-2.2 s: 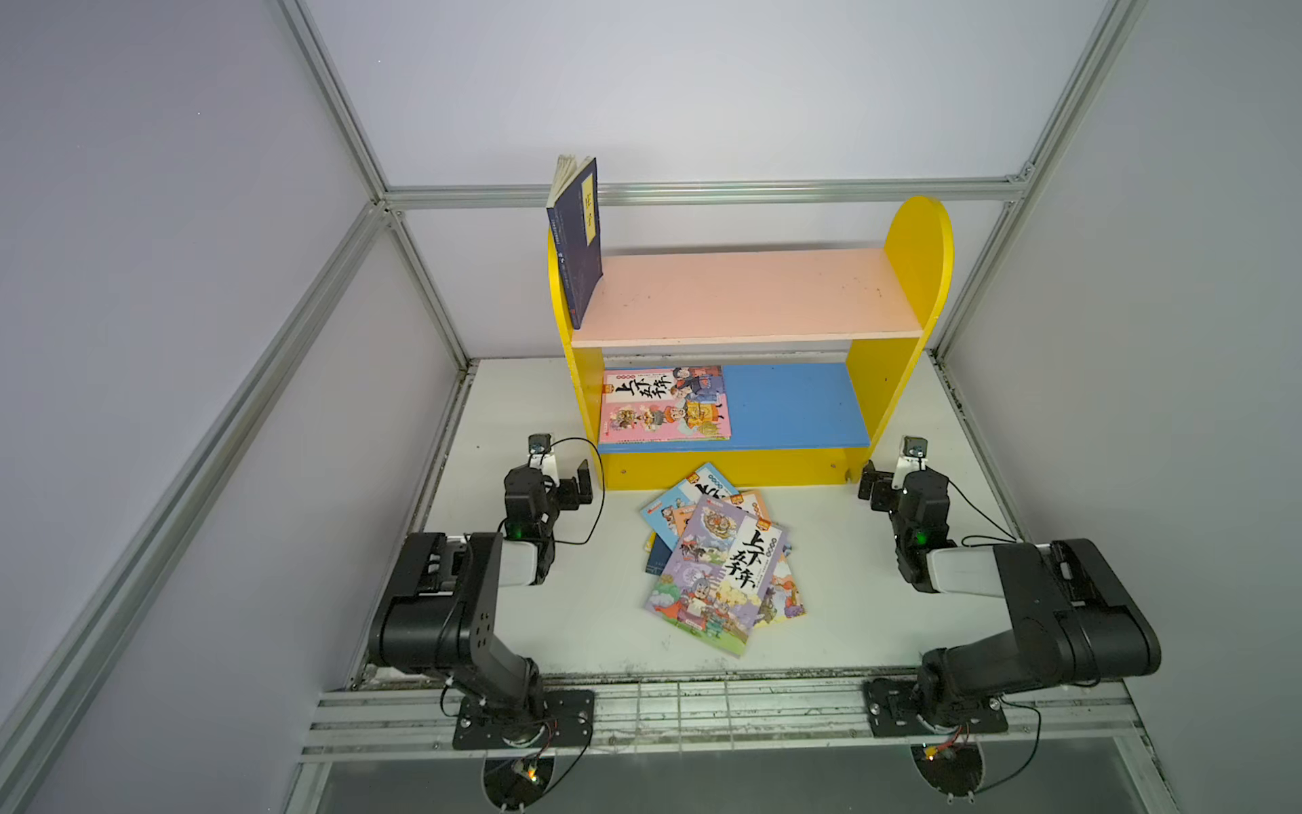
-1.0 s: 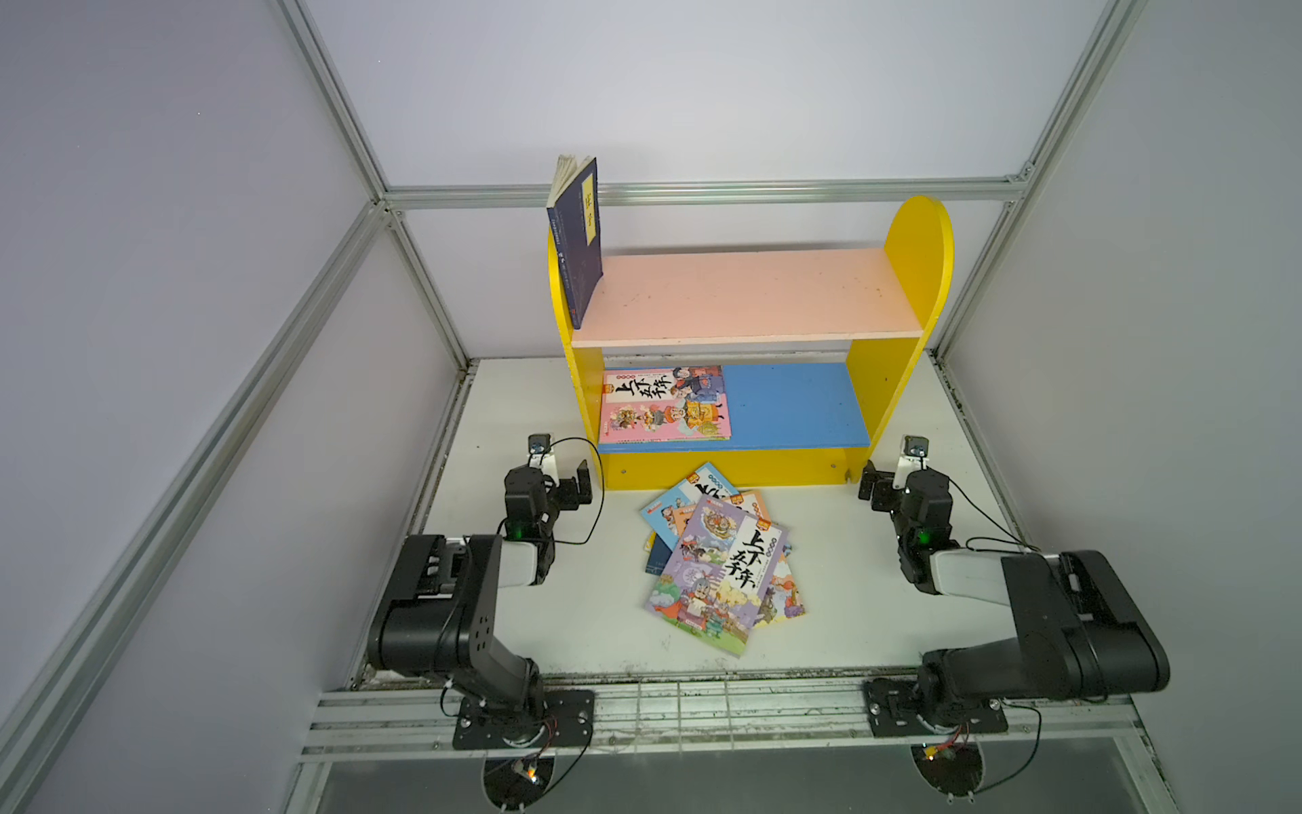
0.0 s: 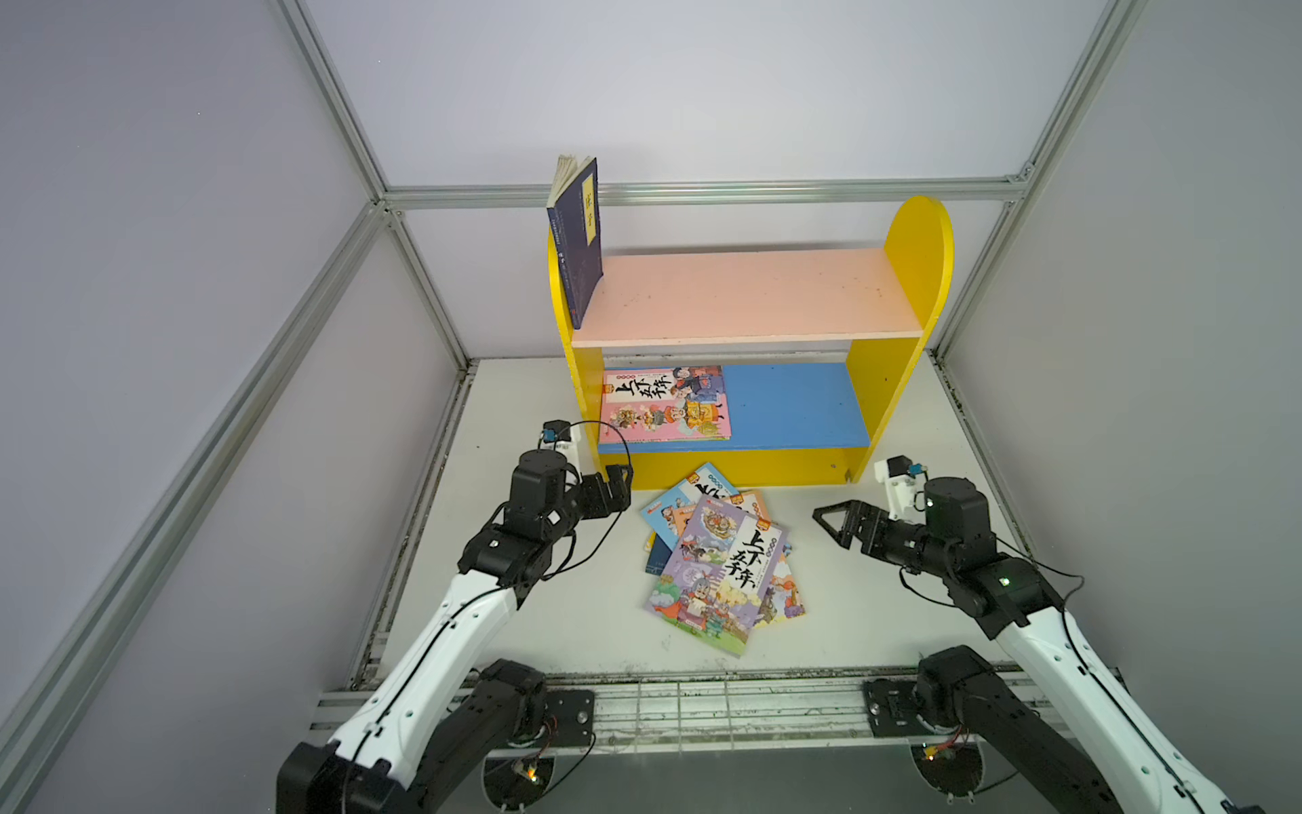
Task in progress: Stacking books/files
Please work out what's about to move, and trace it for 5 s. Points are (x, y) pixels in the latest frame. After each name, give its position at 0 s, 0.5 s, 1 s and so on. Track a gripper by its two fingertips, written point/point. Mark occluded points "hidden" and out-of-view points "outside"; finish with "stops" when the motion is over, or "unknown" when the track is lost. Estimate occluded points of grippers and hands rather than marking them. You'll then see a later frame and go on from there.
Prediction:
purple picture book: (716, 574) (716, 574) (716, 574) (714, 575) (710, 578) (706, 580) (705, 581) (707, 581) (714, 578) (689, 546) (656, 508)
robot's left gripper: (582, 475)/(630, 469) (603, 531)/(649, 520) (609, 556)/(653, 538) (615, 571)/(660, 552) (632, 582)/(678, 567) (631, 600)/(674, 585) (646, 608)/(679, 595) (652, 613)/(676, 604) (669, 608)/(671, 607) (669, 585)/(672, 584) (655, 535)/(657, 533)
robot's right gripper: (815, 513)/(847, 522) (780, 535)/(813, 547) (766, 524)/(795, 534) (764, 520)/(787, 527) (755, 522)/(776, 528) (755, 525)/(773, 529) (751, 529)/(767, 533) (747, 532)/(764, 536) (743, 532)/(760, 536) (748, 521)/(777, 526) (764, 508)/(797, 510)

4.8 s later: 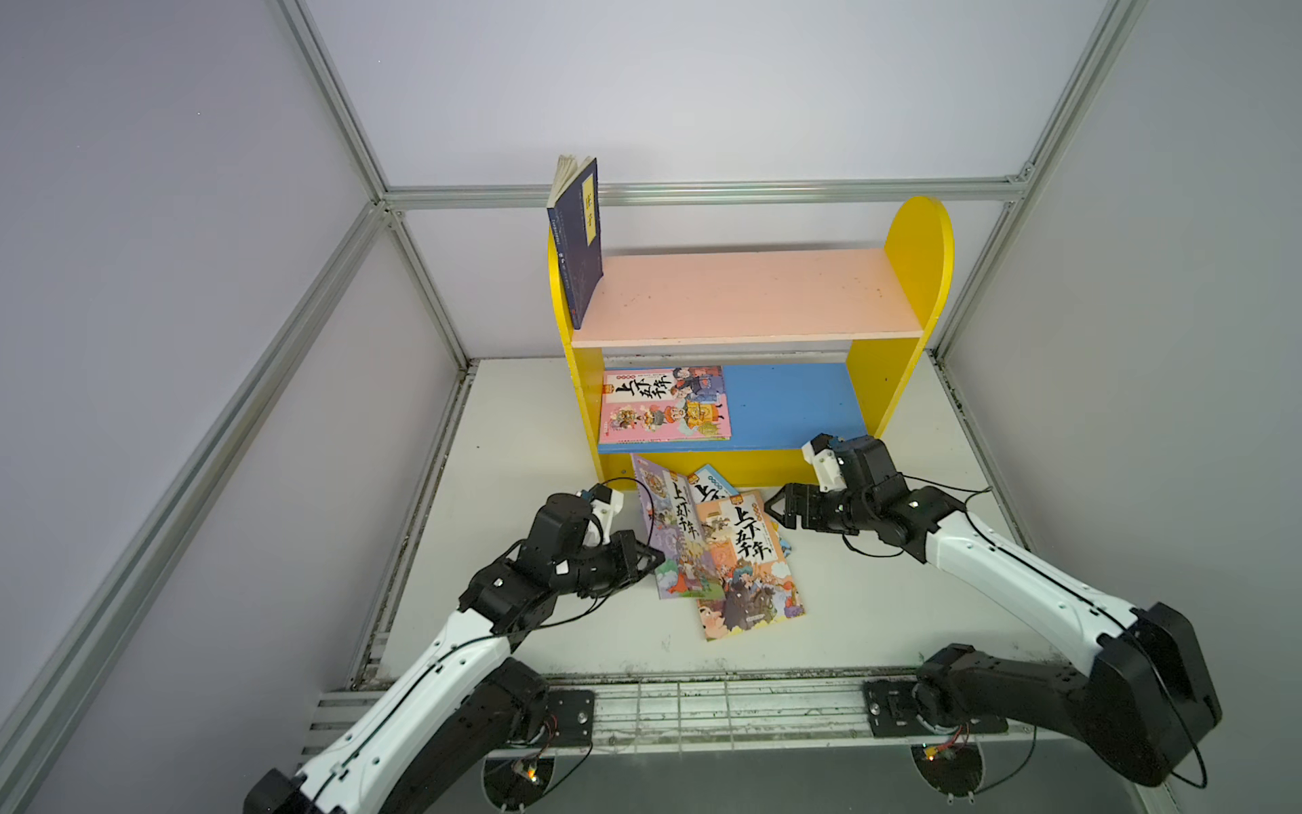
purple picture book: (673, 527) (631, 480) (639, 450) (635, 452) (621, 456) (635, 440) (639, 440) (677, 427) (738, 409) (725, 411) (718, 413)
robot's left gripper: (661, 558)/(664, 557) (641, 511)/(643, 509) (637, 488)/(638, 486) (635, 485)/(636, 483) (633, 487)/(633, 485) (629, 491)/(629, 489) (630, 492)/(631, 490) (632, 507)/(637, 477) (664, 478)/(668, 447) (670, 471)/(670, 440) (676, 454)/(673, 432)
robot's right gripper: (764, 504)/(798, 508) (745, 521)/(774, 531) (725, 481)/(730, 509) (680, 475)/(677, 513) (654, 478)/(652, 507) (693, 450)/(691, 471) (686, 458)/(687, 463) (750, 412)/(751, 413) (778, 420)/(778, 421) stops

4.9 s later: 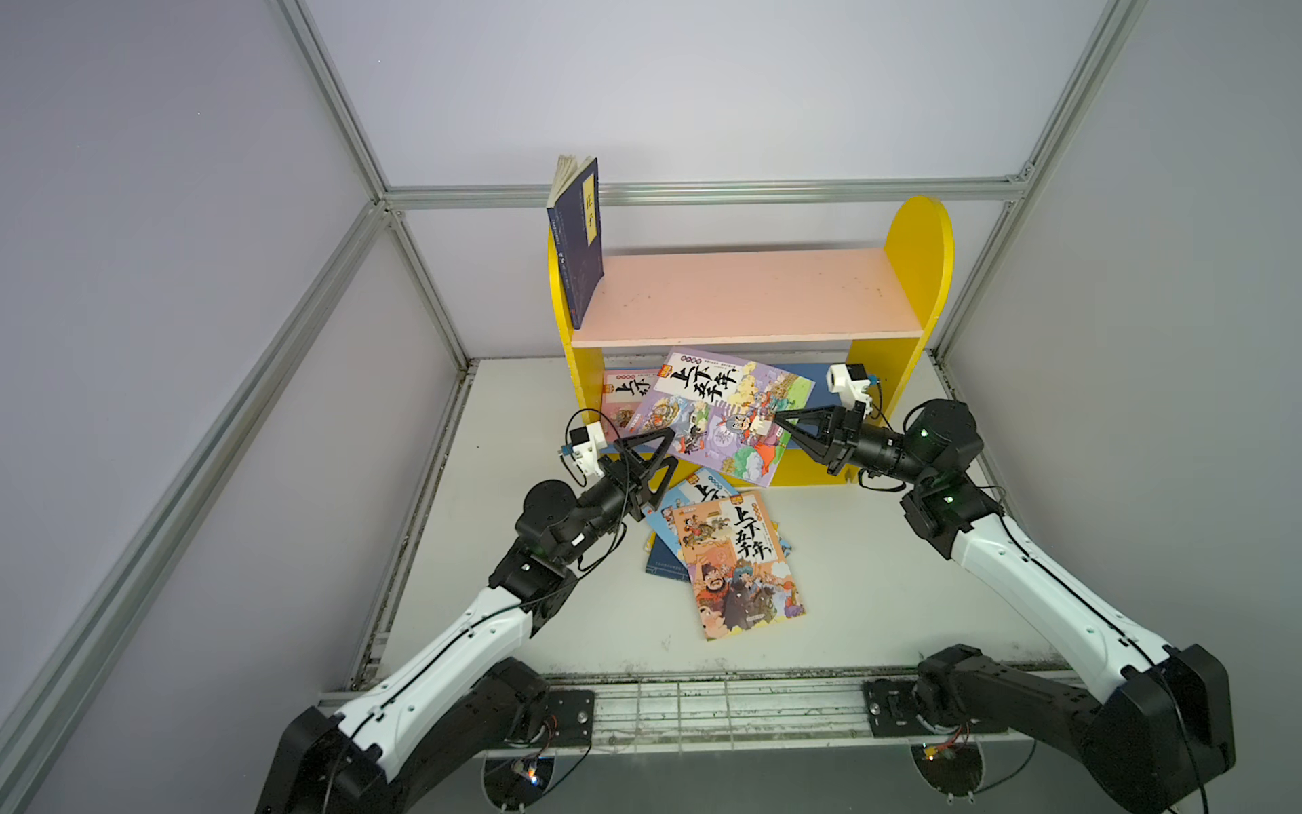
purple picture book: (722, 413) (703, 413) (683, 413) (681, 412) (688, 404) (687, 402) (684, 403) (680, 400) (675, 401) stops
robot's left gripper: (676, 458)/(673, 432) (671, 444)/(671, 442) (648, 451)/(648, 449) (659, 430)/(660, 428) (677, 417)/(678, 415) (680, 419)/(681, 418) (676, 424)/(677, 422) (669, 423)/(670, 420) (662, 432)/(666, 412) (657, 436)/(662, 406) (658, 438)/(669, 395)
robot's right gripper: (778, 420)/(778, 421) (768, 426)/(768, 427) (776, 427)/(793, 445) (774, 463)/(795, 481) (775, 441)/(796, 459) (771, 447)/(795, 463) (756, 445)/(778, 459) (756, 441)/(780, 451) (750, 438)/(773, 446) (741, 425)/(765, 432) (733, 424)/(757, 430)

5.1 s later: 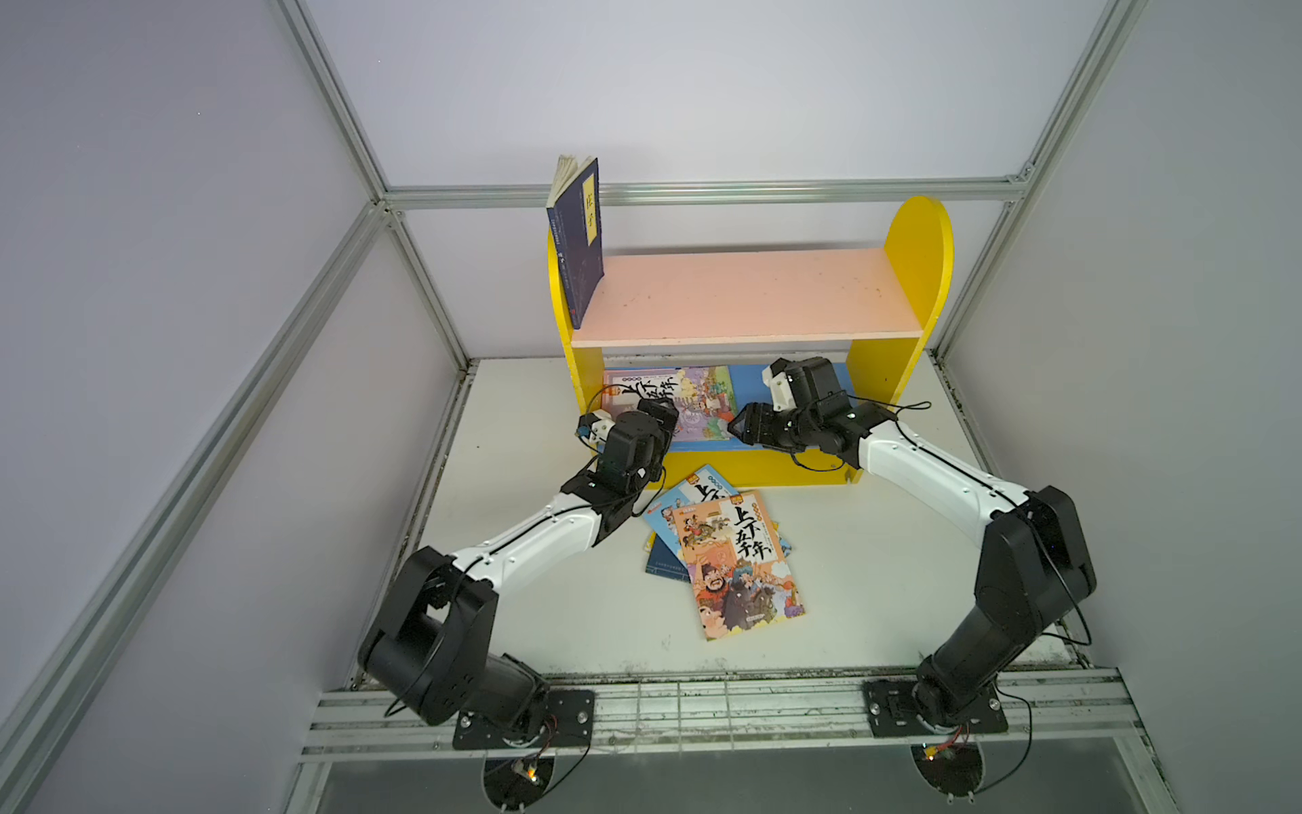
robot's left gripper: (656, 443)/(668, 399) (646, 460)/(664, 415) (620, 458)/(646, 417) (586, 479)/(617, 440) (581, 482)/(615, 444) (580, 489)/(613, 451) (579, 494)/(613, 456) (583, 500)/(617, 463) (611, 542)/(650, 511) (638, 572)/(675, 545) (656, 603)/(693, 579)
robot's right gripper: (732, 424)/(756, 429) (727, 425)/(751, 429) (720, 427)/(744, 431) (707, 428)/(731, 431) (709, 424)/(734, 426) (707, 421)/(733, 422) (702, 414)/(727, 414) (706, 419)/(744, 417) (730, 445)/(770, 445) (765, 505)/(803, 503) (775, 563)/(809, 566)

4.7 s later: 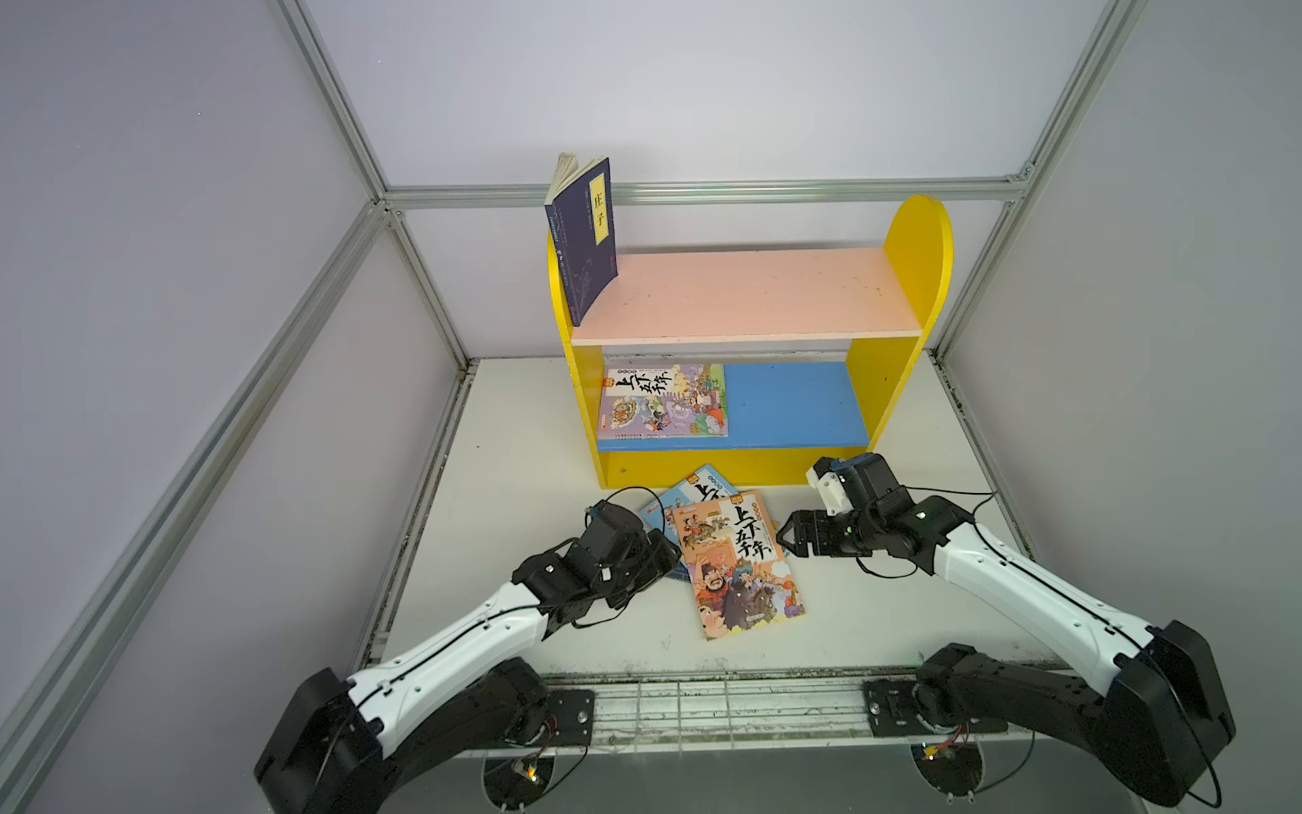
orange picture book: (736, 564) (736, 564) (736, 564) (735, 565) (730, 562) (742, 556) (754, 552) (747, 567) (733, 580) (726, 588) (721, 588)
robot's left gripper: (644, 579)/(680, 553) (661, 607)/(697, 583) (670, 611)/(703, 586) (675, 606)/(707, 583) (676, 607)/(706, 584) (684, 600)/(711, 577) (698, 599)/(722, 576) (707, 601)/(729, 578) (685, 612)/(710, 590) (679, 616)/(703, 592) (681, 607)/(691, 596)
robot's right gripper: (775, 535)/(812, 536) (770, 571)/(802, 575) (768, 591)/(794, 596) (774, 601)/(788, 604) (769, 612)/(771, 613) (773, 613)/(775, 614) (780, 603)/(781, 604) (779, 616)/(780, 617) (769, 624)/(770, 624) stops

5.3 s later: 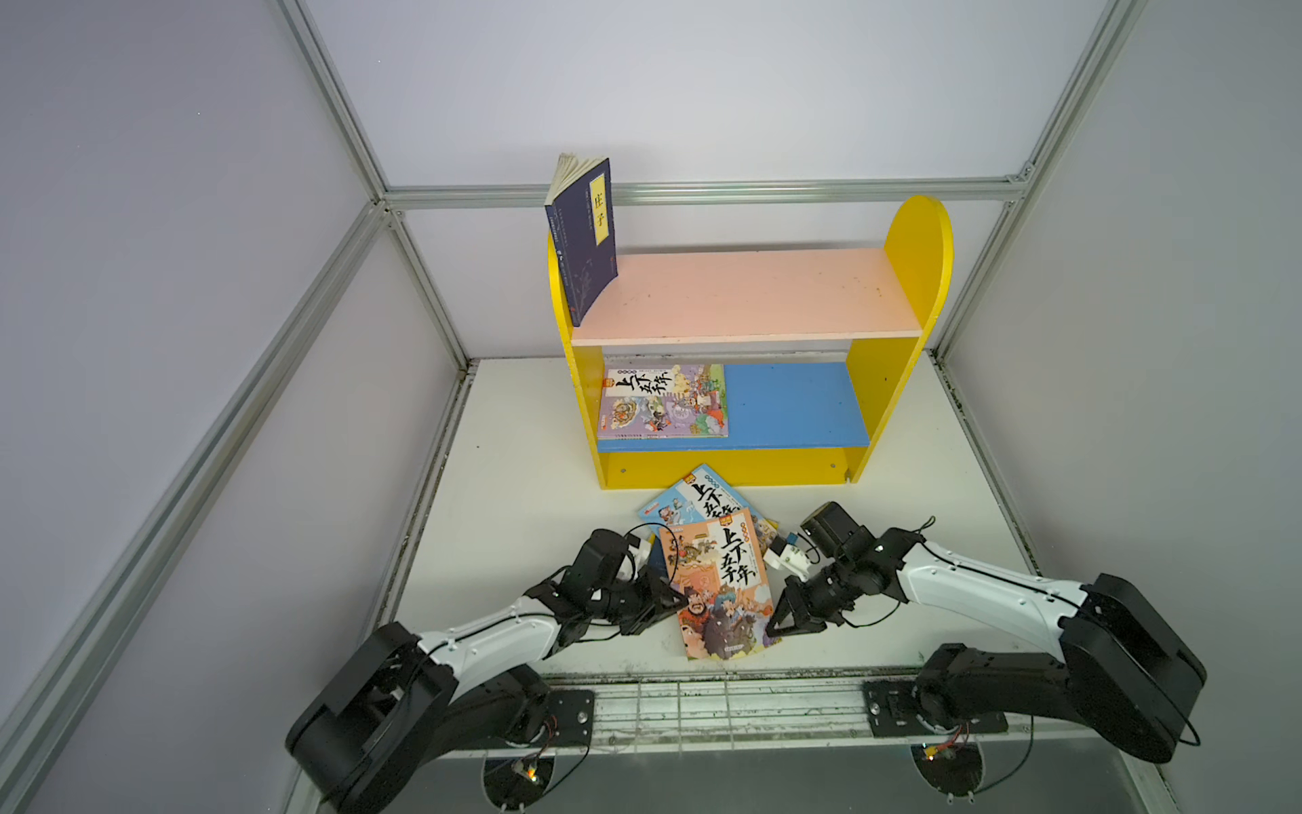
orange picture book: (718, 584) (700, 531) (681, 477) (673, 451) (673, 444) (673, 436) (674, 432) stops
robot's left gripper: (685, 606)/(687, 604) (681, 568)/(683, 566) (669, 485)/(670, 483) (667, 456)/(668, 453) (671, 452)/(672, 450) (666, 458)/(667, 456) (661, 465)/(662, 463) (661, 467)/(661, 464) (674, 465)/(675, 462) (685, 457)/(687, 455) (688, 445)/(689, 443)
robot's right gripper: (760, 629)/(762, 629) (774, 562)/(814, 567) (787, 506)/(813, 529) (744, 480)/(754, 511) (705, 455)/(707, 488) (714, 444)/(715, 472) (731, 432)/(733, 453) (728, 435)/(728, 436) (728, 430)/(729, 431) (723, 426)/(725, 426) (718, 424)/(719, 424)

